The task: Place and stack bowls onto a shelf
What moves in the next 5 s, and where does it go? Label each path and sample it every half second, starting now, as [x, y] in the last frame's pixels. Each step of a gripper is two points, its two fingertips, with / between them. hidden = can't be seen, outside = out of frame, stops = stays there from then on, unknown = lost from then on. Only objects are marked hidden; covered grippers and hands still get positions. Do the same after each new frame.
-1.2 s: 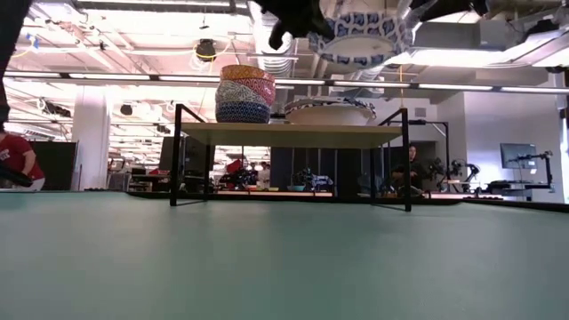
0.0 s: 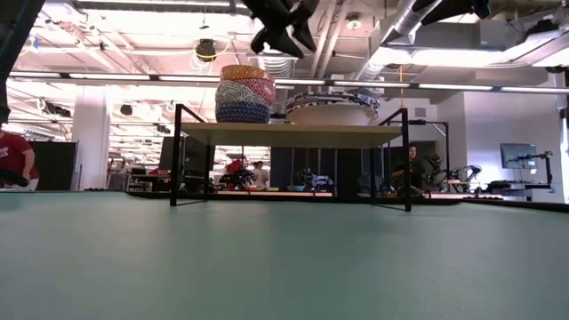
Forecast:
robot's left gripper: [304, 55]/[314, 50] [311, 19]/[322, 12] outside [228, 28]/[239, 25] [199, 21]/[210, 14] [235, 4]/[236, 0] outside [189, 29]/[189, 29] [169, 25]/[169, 25] [152, 39]/[152, 39] [156, 56]/[156, 56]
robot's right gripper: [412, 10]/[421, 24] [413, 13]/[421, 27] [385, 55]/[391, 67] [359, 87]/[365, 97] [357, 65]/[361, 79] outside outside outside outside [455, 3]/[455, 3] [463, 24]/[463, 24]

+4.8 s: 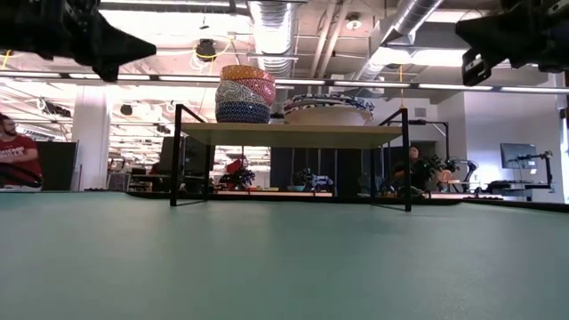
robot's left gripper: [155, 49]/[155, 49] [150, 61]/[150, 61] [149, 84]/[149, 84] [142, 83]/[142, 83] stops
robot's right gripper: [457, 26]/[457, 26] [477, 25]/[476, 25] [470, 45]/[470, 45] [468, 66]/[467, 67] [471, 69]/[467, 72] stops

